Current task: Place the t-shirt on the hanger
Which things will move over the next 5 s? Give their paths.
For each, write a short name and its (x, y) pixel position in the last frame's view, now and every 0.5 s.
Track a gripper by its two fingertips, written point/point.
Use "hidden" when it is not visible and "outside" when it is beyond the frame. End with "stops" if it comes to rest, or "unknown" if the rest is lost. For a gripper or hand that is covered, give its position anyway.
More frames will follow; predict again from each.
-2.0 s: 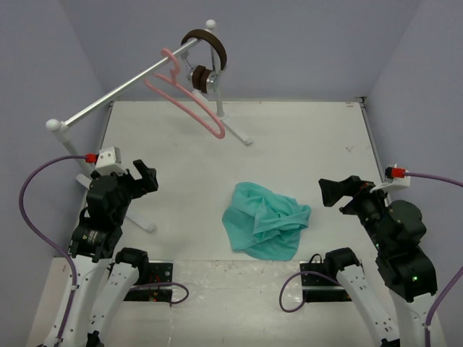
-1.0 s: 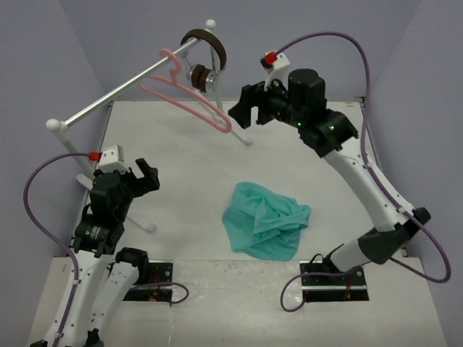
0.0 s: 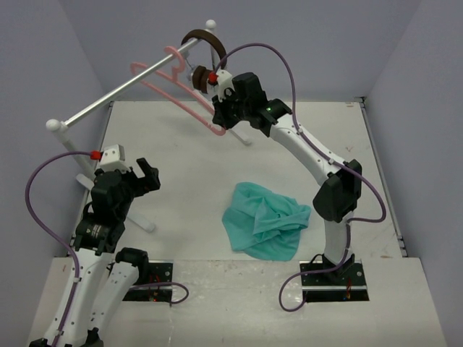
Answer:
pink plastic hanger: (178, 92) (219, 108) (273, 131) (315, 131) (308, 135) (297, 151) (289, 168) (286, 172) (272, 172) (273, 165) (292, 145)
teal t-shirt: (265, 220) (265, 220) (265, 220) (265, 220) (266, 220) (262, 212) (255, 198) (250, 193) (248, 193) (242, 182) (235, 163)
robot's left gripper: (130, 176)/(156, 170) (132, 176)/(158, 170) (188, 179)/(211, 182) (244, 217)/(260, 231) (255, 219)/(255, 219) (229, 153)/(229, 153) (234, 143)/(234, 143) (226, 136)/(226, 136) (227, 133)/(227, 133) (235, 131)/(235, 131) (228, 122)/(228, 122)
robot's right gripper: (214, 121)/(215, 120) (228, 117)/(228, 116) (300, 167)/(301, 167) (335, 173)/(336, 173) (331, 175)/(332, 175) (328, 189)/(329, 188) (329, 205)/(330, 204) (320, 202)/(321, 201) (309, 202)/(310, 202) (299, 197)/(300, 196) (312, 184)/(313, 184)

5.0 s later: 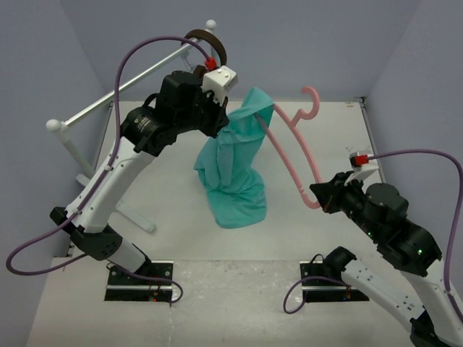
pink plastic hanger: (291, 144) (306, 163) (310, 156) (291, 145) (260, 151) (277, 146) (282, 150) (284, 152) (273, 152) (268, 145) (260, 149)
teal t-shirt: (234, 163) (238, 165) (240, 172) (238, 175) (235, 181) (241, 174) (246, 178) (249, 178) (247, 179) (246, 170) (240, 171)
robot's left gripper: (228, 122)/(228, 122) (233, 118)/(233, 118) (263, 145)/(263, 145) (264, 155)/(264, 155) (264, 158)/(264, 158) (256, 169)/(256, 169) (273, 184)/(274, 184) (245, 141)/(255, 146) (266, 143)/(277, 146) (255, 130)/(270, 144) (224, 99)/(237, 130)
robot's right gripper: (312, 184)/(313, 184) (340, 191)/(341, 191) (331, 181)/(332, 181) (308, 162)/(308, 162) (273, 169)/(274, 170) (285, 152)/(286, 153) (283, 156)/(284, 157) (286, 167)/(287, 167) (280, 175)/(280, 175) (289, 174)/(289, 174) (288, 178)/(289, 177)

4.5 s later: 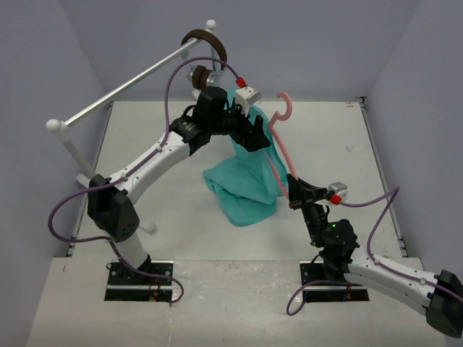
pink plastic hanger: (268, 144) (259, 149) (251, 155) (246, 155) (249, 157) (246, 150) (236, 138) (237, 137) (236, 136) (239, 139) (239, 139)
teal t-shirt: (246, 168) (240, 171) (234, 175) (231, 173) (232, 178) (230, 179) (223, 175) stops
robot's left gripper: (255, 130)/(270, 144) (224, 99)/(237, 130) (223, 120)/(225, 131) (225, 130)/(226, 139) (223, 143)/(223, 145) (214, 146)/(214, 147) (213, 141)/(213, 143) (214, 144)/(214, 145) stops
robot's right gripper: (289, 174)/(289, 174) (288, 178)/(289, 177) (291, 186)/(291, 185) (294, 190)/(294, 189) (298, 187)/(302, 182) (292, 177)/(316, 166) (296, 174)/(313, 176) (247, 173)/(260, 174) (257, 170)/(271, 170) (252, 173)/(264, 175) (254, 176)/(254, 176)

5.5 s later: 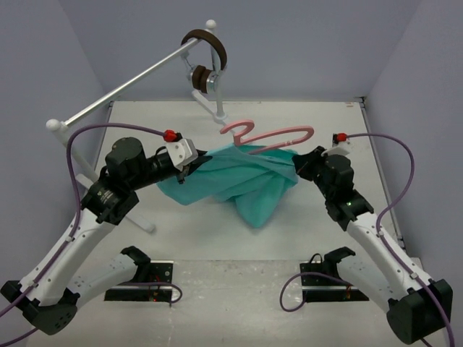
pink plastic hanger: (240, 148) (250, 143) (260, 137) (275, 151) (288, 164) (298, 166) (306, 167) (306, 163) (306, 159) (303, 160) (302, 167)
teal t-shirt: (234, 179) (241, 171) (250, 163) (264, 174) (278, 182) (292, 184) (295, 180) (293, 176) (291, 173) (291, 180) (291, 185)
robot's left gripper: (211, 154)/(211, 155) (211, 157)/(212, 158) (232, 138)/(232, 140) (249, 140)/(249, 141) (258, 158)/(258, 160) (239, 123)/(245, 154) (213, 110)/(225, 139) (212, 120)/(212, 120) (181, 99)/(181, 99) (194, 100)/(210, 120) (236, 101)/(239, 139)
robot's right gripper: (295, 157)/(295, 157) (323, 130)/(323, 130) (288, 131)/(289, 131) (294, 144)/(309, 138) (286, 152)/(299, 135) (295, 140)/(296, 140) (307, 139)/(308, 138) (311, 131)/(312, 130) (306, 135)/(307, 134) (302, 134)/(303, 133) (286, 143)/(287, 142)

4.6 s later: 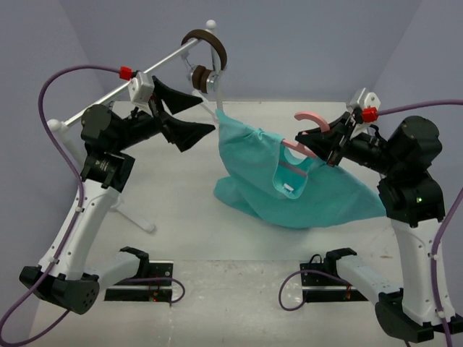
pink plastic hanger: (303, 160) (302, 168) (300, 175) (302, 174) (303, 175) (296, 171) (286, 165) (290, 169) (287, 168) (280, 161) (272, 158)
teal t-shirt: (291, 181) (291, 186) (291, 191) (291, 191) (292, 192) (285, 186) (276, 179) (273, 180) (270, 180) (266, 178) (262, 178)
robot's left gripper: (203, 100)/(215, 125) (232, 108)/(236, 144) (211, 146)/(212, 150) (210, 135)/(215, 166) (212, 149)/(212, 149) (195, 126)/(195, 126) (200, 118)/(200, 118) (184, 108)/(184, 108) (180, 110)/(183, 111) (187, 93)/(204, 121) (272, 99)/(270, 123)
robot's right gripper: (297, 135)/(298, 134) (288, 145)/(288, 144) (292, 156)/(292, 155) (293, 159)/(294, 158) (296, 156)/(296, 155) (294, 150)/(295, 148) (280, 147)/(280, 146) (288, 145)/(288, 144) (294, 134)/(294, 133) (289, 127)/(290, 126) (265, 142)/(265, 141)

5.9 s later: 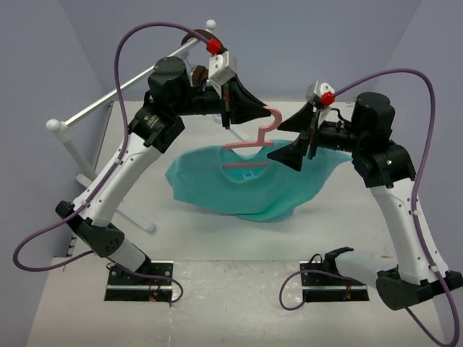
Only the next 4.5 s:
pink plastic hanger: (260, 153) (244, 149) (227, 146) (224, 147) (222, 139) (221, 132) (220, 141) (219, 147) (217, 152) (220, 152)
teal t-shirt: (252, 180) (241, 175) (229, 170) (226, 172) (227, 167) (227, 162) (226, 170) (227, 176) (228, 179) (227, 180)
robot's left gripper: (270, 111)/(271, 111) (229, 102)/(229, 102) (227, 104)/(227, 105) (226, 108)/(226, 108) (228, 106)/(228, 107) (222, 91)/(222, 91) (220, 94)/(220, 95) (223, 122)/(223, 122) (222, 123)/(222, 123) (218, 67)/(221, 100)
robot's right gripper: (268, 154)/(277, 128) (312, 148)/(340, 137) (318, 146)/(318, 146) (308, 155)/(337, 139) (307, 159)/(314, 151) (326, 147)/(326, 147) (321, 147)/(354, 133) (294, 167)/(302, 147) (264, 172)/(265, 164) (267, 165)/(268, 164)

